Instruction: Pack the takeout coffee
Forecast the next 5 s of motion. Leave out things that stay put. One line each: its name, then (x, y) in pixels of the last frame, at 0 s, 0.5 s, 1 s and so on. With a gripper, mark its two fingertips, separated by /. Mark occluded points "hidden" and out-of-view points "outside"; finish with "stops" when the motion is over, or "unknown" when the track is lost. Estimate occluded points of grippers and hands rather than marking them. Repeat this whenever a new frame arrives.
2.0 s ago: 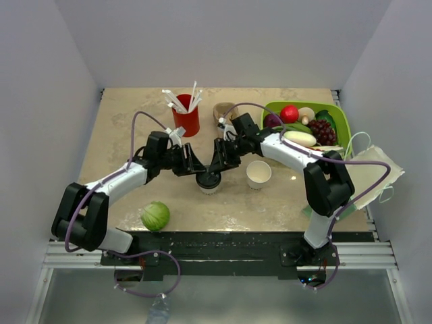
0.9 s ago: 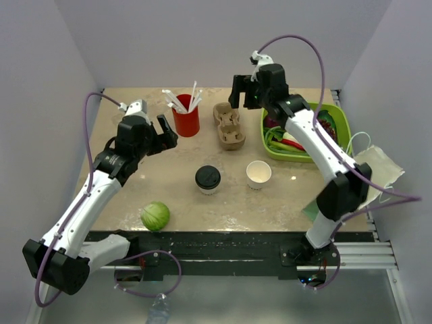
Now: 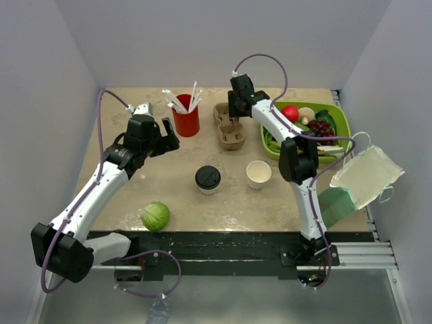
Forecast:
brown cardboard cup carrier: (229, 126) (229, 126) (229, 125) (230, 124) (233, 114) (227, 108) (221, 110) (216, 112) (205, 110) (205, 113) (206, 114)
green printed paper bag: (354, 186) (354, 186) (354, 186) (354, 186) (354, 186) (354, 186) (354, 186) (354, 186) (354, 186) (351, 179) (347, 170)
robot's left gripper: (155, 147)/(178, 141) (155, 148)/(178, 141) (155, 149)/(178, 142) (156, 149)/(178, 143) (159, 147)/(181, 141) (200, 134)/(217, 132) (208, 131)/(215, 130) (208, 129)/(208, 129) (195, 126)/(195, 126) (198, 132)/(198, 132) (197, 131)/(197, 131)
robot's right gripper: (233, 114)/(242, 113) (235, 112)/(240, 112) (237, 114)/(240, 114) (238, 111)/(239, 111) (241, 99)/(242, 99) (240, 92)/(241, 92) (232, 97)/(233, 97) (233, 100)/(257, 102) (311, 124)/(340, 138) (324, 153)/(350, 168) (343, 155)/(343, 155)

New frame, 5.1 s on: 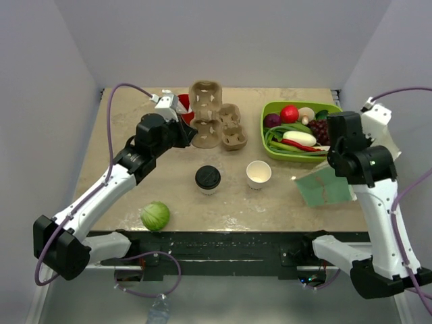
brown cardboard cup carrier: (206, 114) (195, 110) (167, 102) (163, 105) stops
green printed paper bag: (347, 169) (311, 120) (252, 115) (250, 124) (248, 127) (246, 137) (251, 141) (252, 142) (249, 144) (241, 153) (236, 158)
open white paper cup: (259, 175) (259, 175) (259, 175) (259, 175) (260, 173) (260, 173) (261, 173) (264, 173) (267, 173) stops
robot's left gripper: (196, 130)/(196, 130) (190, 128)/(190, 128) (161, 122)/(161, 122) (159, 126)/(159, 126) stops
robot's right gripper: (349, 148)/(349, 148) (333, 105)/(333, 105) (254, 107)/(255, 107) (253, 117)/(253, 117) (251, 116)/(251, 116) (250, 126)/(250, 126) (260, 131)/(261, 131) (270, 131)/(270, 131) (261, 133)/(261, 133) (246, 141)/(246, 141) (226, 152)/(226, 152)

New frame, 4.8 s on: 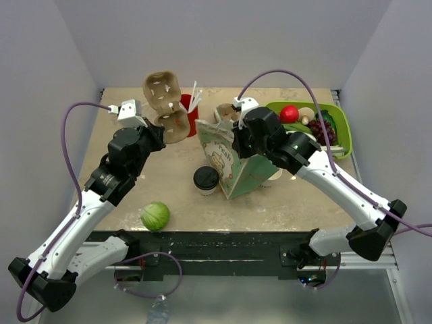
brown cardboard cup carrier: (166, 107) (166, 104) (166, 98) (170, 94) (175, 91) (181, 92) (178, 87) (184, 83) (188, 85) (192, 88) (199, 92)
green printed paper bag: (237, 157) (234, 160) (239, 165) (243, 167) (242, 167) (240, 166) (236, 165) stops
robot's left gripper: (162, 127)/(162, 127) (161, 125)/(162, 125) (161, 117)/(162, 117) (164, 116)/(165, 116) (170, 112)/(170, 112) (175, 113)/(176, 113) (172, 110)/(172, 110) (182, 104)/(182, 104) (182, 106)/(182, 106) (189, 112)/(189, 112) (193, 115)/(193, 114)
robot's right gripper: (234, 145)/(234, 145) (223, 153)/(230, 150) (225, 139)/(250, 131) (229, 138)/(249, 129) (238, 140)/(255, 134) (222, 137)/(239, 132) (226, 126)/(253, 118) (228, 118)/(252, 103) (210, 130)/(218, 103) (207, 137)/(204, 116) (205, 127)/(204, 124)

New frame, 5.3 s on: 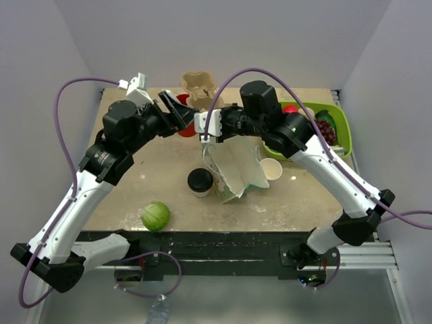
brown cardboard cup carrier: (204, 98) (225, 105) (245, 124) (232, 148) (226, 156) (225, 162) (227, 166) (228, 169) stops
robot's left gripper: (183, 116)/(198, 110) (180, 117)/(201, 118) (200, 126)/(217, 130) (196, 122)/(213, 125) (198, 121)/(214, 125) (197, 119)/(213, 122) (197, 119)/(212, 122) (197, 120)/(212, 123) (193, 119)/(213, 122) (191, 120)/(211, 123) (192, 126)/(211, 129)
robot's right gripper: (206, 119)/(206, 118) (229, 118)/(230, 116) (252, 145)/(252, 144) (238, 169)/(238, 167) (232, 165)/(231, 163) (232, 168)/(232, 167) (233, 170)/(232, 166) (236, 172)/(235, 154) (229, 146)/(237, 131) (224, 157)/(224, 157) (232, 180)/(233, 179)

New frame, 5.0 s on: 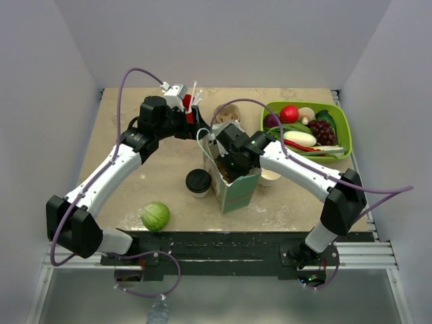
robot's left gripper: (192, 126)/(211, 129) (190, 126)/(209, 128) (192, 124)/(211, 127) (192, 127)/(210, 130) (191, 128)/(210, 130) (191, 128)/(210, 130) (190, 126)/(210, 128) (168, 124)/(190, 120) (181, 185)/(201, 175) (190, 191)/(204, 179) (189, 191)/(199, 181)
robot's right gripper: (232, 180)/(233, 180) (235, 186)/(235, 186) (233, 180)/(235, 179) (236, 191)/(237, 191) (238, 198)/(238, 198) (236, 186)/(239, 184) (225, 154)/(244, 143) (244, 128)/(271, 113) (259, 137)/(289, 133) (262, 138)/(291, 135) (262, 139)/(291, 136)

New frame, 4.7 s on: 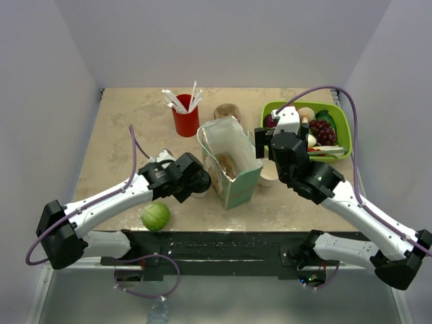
white coffee cup with black lid: (198, 183) (199, 183) (200, 183) (201, 182) (203, 182) (205, 183) (207, 184) (194, 191) (188, 202) stops
robot's left gripper: (190, 193)/(201, 182) (190, 190)/(199, 182) (194, 188)/(201, 182) (195, 188)/(202, 182) (195, 188)/(200, 183) (194, 186)/(196, 185) (196, 184)/(198, 182) (186, 177)/(186, 177) (189, 182)/(198, 179) (164, 190)/(182, 183) (173, 194)/(179, 192)

